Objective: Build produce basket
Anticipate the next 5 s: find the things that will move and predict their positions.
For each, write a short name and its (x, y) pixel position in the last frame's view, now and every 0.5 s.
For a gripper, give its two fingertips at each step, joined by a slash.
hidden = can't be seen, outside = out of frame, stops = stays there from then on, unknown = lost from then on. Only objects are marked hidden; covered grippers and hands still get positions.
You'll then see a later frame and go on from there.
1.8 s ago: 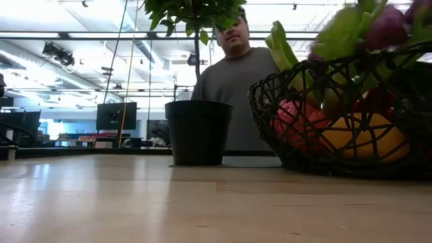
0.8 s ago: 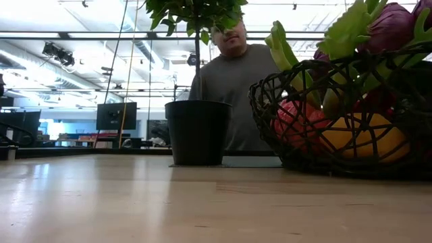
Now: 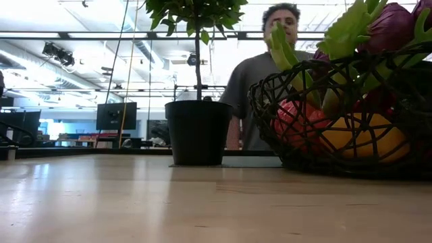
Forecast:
black wire basket: (370, 115) (371, 113) (368, 120) (361, 119) (358, 119) (358, 119) (359, 120) (382, 116) (418, 109) (428, 100) (429, 98)
bunch of red onions: (381, 36) (386, 42) (379, 47) (380, 46) (380, 46) (380, 46) (383, 49) hidden hidden hidden hidden
robot's right gripper: outside outside outside outside outside outside/(402, 46) (420, 70)/(386, 84) outside/(421, 77) outside outside outside

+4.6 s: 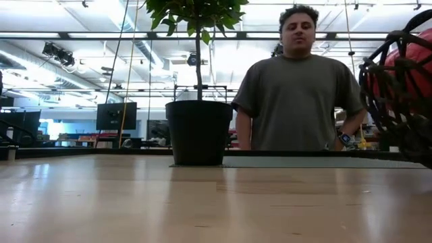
robot's right gripper: outside outside outside outside outside outside outside outside outside outside (379, 40)/(371, 55)

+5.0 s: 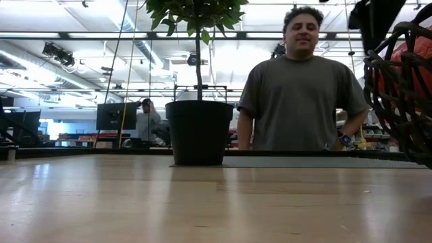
black wire basket: (429, 98) (429, 98) (429, 98) (429, 99) (418, 101) (398, 101) (351, 122) (324, 122) (312, 125) (312, 129) (314, 131)
bunch of red onions: hidden hidden hidden hidden hidden hidden (378, 42) (316, 71) (292, 83) (286, 90) (287, 91)
robot's right gripper: (379, 40)/(371, 55) (418, 44)/(386, 66) (416, 83)/(389, 98) (415, 107)/(405, 113) (388, 114)/(385, 116) (361, 117)/(361, 117) (346, 111)/(346, 111) (349, 116)/(351, 115) (346, 115)/(348, 115) (349, 116)/(354, 115) (345, 116)/(361, 116)

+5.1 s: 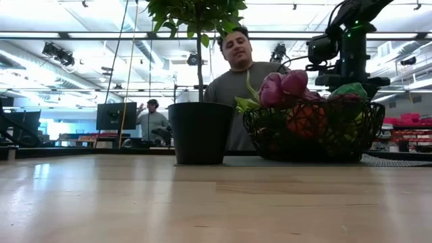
black wire basket: (314, 131) (314, 131) (314, 131) (314, 131) (314, 131) (314, 131) (314, 131) (314, 131) (313, 131) (304, 130) (306, 130)
bunch of red onions: (287, 91) (287, 91) (287, 91) (287, 91) (287, 91) (287, 91) (287, 91) (287, 91) (287, 91) (271, 89) (273, 89)
small potted tree: (200, 86) (200, 86) (200, 86) (200, 86) (200, 86) (200, 86) (200, 86) (200, 86) (200, 86) (182, 86) (183, 86)
gray mesh mat: (302, 161) (302, 161) (302, 161) (302, 161) (302, 161) (302, 161) (302, 161) (302, 161) (302, 161) (287, 161) (289, 161)
robot's right gripper: (345, 116)/(362, 116) (344, 95)/(363, 98) (348, 79)/(364, 87) (335, 69)/(353, 81) (339, 55)/(354, 71) (393, 95)/(413, 93) (376, 119)/(398, 118) (401, 145)/(426, 145) (389, 164)/(413, 166) (376, 161)/(401, 167) (391, 167)/(416, 170)

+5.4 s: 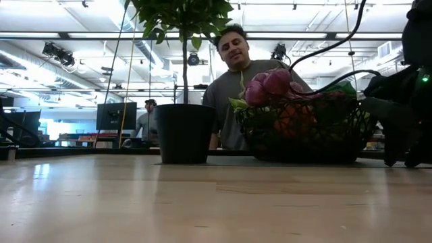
robot's left gripper: outside outside outside outside outside outside outside outside (102, 6)/(102, 6) (114, 32)/(114, 32) (117, 48)/(117, 48)
robot's right gripper: (397, 168)/(420, 170) (402, 168)/(425, 168) (382, 126)/(401, 130) (357, 27)/(368, 41) outside (329, 22)/(329, 22) (319, 40)/(319, 40) (320, 57)/(320, 57) (326, 65)/(326, 65) (323, 62)/(323, 62) (319, 51)/(319, 51)

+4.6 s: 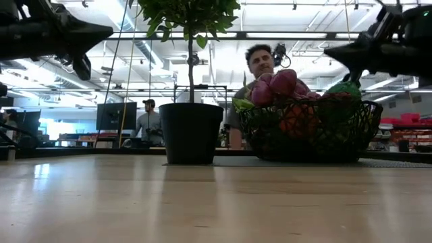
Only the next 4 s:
robot's left gripper: (114, 33)/(114, 33) (117, 49)/(117, 49) (118, 63)/(117, 61) stops
robot's right gripper: (323, 55)/(323, 55) (319, 51)/(318, 51) (318, 76)/(318, 77) (316, 78)/(316, 78) (315, 66)/(315, 66) stops

